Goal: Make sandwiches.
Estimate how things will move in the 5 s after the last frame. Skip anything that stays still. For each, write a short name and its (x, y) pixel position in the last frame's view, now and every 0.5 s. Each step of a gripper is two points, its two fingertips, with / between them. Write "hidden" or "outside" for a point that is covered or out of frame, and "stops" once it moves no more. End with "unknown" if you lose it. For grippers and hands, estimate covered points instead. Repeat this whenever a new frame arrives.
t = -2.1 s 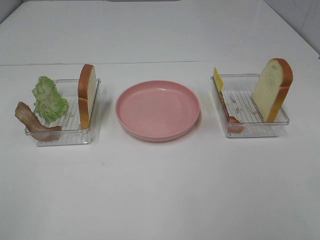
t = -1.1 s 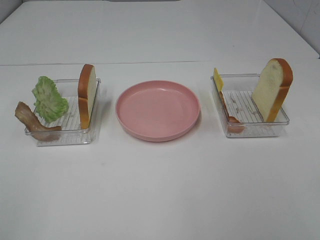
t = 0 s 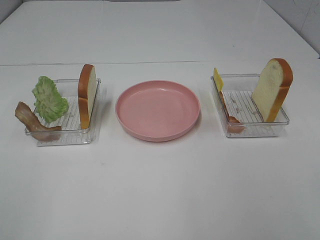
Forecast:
white bread slice: (87, 96) (87, 96) (87, 96) (87, 96) (87, 96) (87, 96) (86, 97) (90, 84) (99, 56) (133, 70) (160, 91)
left black gripper: outside outside outside outside outside (64, 83)/(99, 86) (72, 83)/(93, 87) (77, 69)/(92, 73) (79, 39)/(95, 42) (112, 56)/(126, 55) (139, 79)/(152, 77)

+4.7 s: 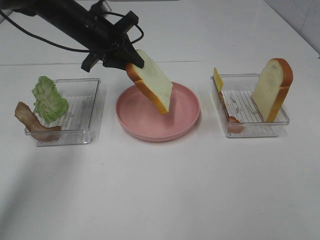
white bread slice: (150, 82) (164, 95) (165, 104) (158, 110) (156, 112) stops
green lettuce leaf: (50, 100) (50, 100) (50, 100) (50, 100) (50, 100) (50, 100) (50, 100) (50, 100) (51, 96) (52, 92) (57, 77)
left black gripper: (130, 70)/(143, 67) (144, 84)/(157, 82) (140, 91)/(158, 86) (126, 94)/(153, 86) (99, 70)/(134, 65) (45, 58)/(85, 55) (13, 64)/(55, 64) (28, 85)/(63, 85) (36, 83)/(60, 84) (44, 80)/(56, 81) (53, 67)/(57, 67)

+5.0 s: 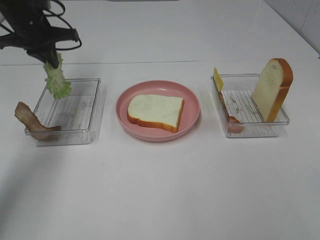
green lettuce leaf: (57, 77) (106, 80) (154, 83) (166, 93) (156, 103) (153, 104) stops
left black gripper: (53, 67)/(57, 67) (101, 71)/(105, 71) (149, 75)/(154, 75) (157, 83)/(168, 82) (137, 86)/(162, 82) (113, 71)/(146, 67) (83, 50)/(121, 51) (38, 54)/(81, 58) (1, 81)/(42, 84) (0, 108)/(26, 105) (7, 119)/(42, 116)

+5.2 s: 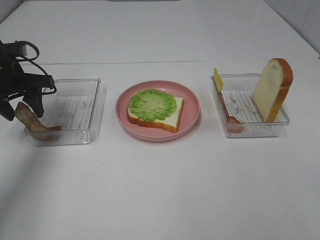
brown bacon strip: (35, 125) (36, 125) (56, 109) (106, 68) (153, 69) (171, 90) (159, 96) (157, 102) stops
left black gripper: (11, 121)/(41, 118) (20, 119)/(33, 118) (46, 101)/(50, 101) (97, 60)/(101, 59) (148, 61)/(153, 59) (164, 83)/(169, 82) (142, 93)/(152, 89) (124, 89)/(151, 82) (40, 49)/(84, 48) outside outside

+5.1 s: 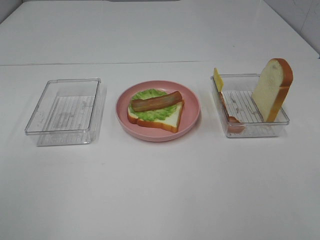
pinkish bacon strip: (230, 115) (230, 115) (230, 115) (230, 115) (230, 115) (230, 115) (230, 115) (227, 111) (215, 96) (203, 81) (184, 70)
right black gripper: outside outside outside outside outside (228, 72)/(260, 75) (211, 92)/(237, 93) (210, 102)/(229, 103) (206, 80)/(219, 82) (202, 58)/(209, 61) (188, 43)/(190, 46)

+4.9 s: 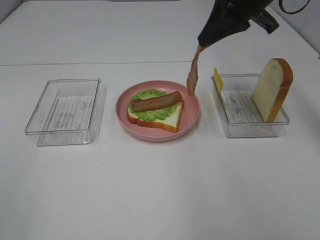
pinkish bacon strip: (194, 70) (156, 68) (136, 62) (141, 66) (133, 67) (137, 78) (155, 89) (161, 95) (165, 100) (169, 106) (169, 106)
right black gripper: (199, 43)/(202, 46) (156, 43)/(159, 46) (137, 38)/(138, 41) (140, 43)/(142, 46) (133, 46)/(136, 49) (145, 66)/(148, 69) (165, 78)/(168, 80) (178, 75)/(188, 77) (189, 70)/(209, 71) (200, 64)/(229, 65) (206, 64)/(234, 67)

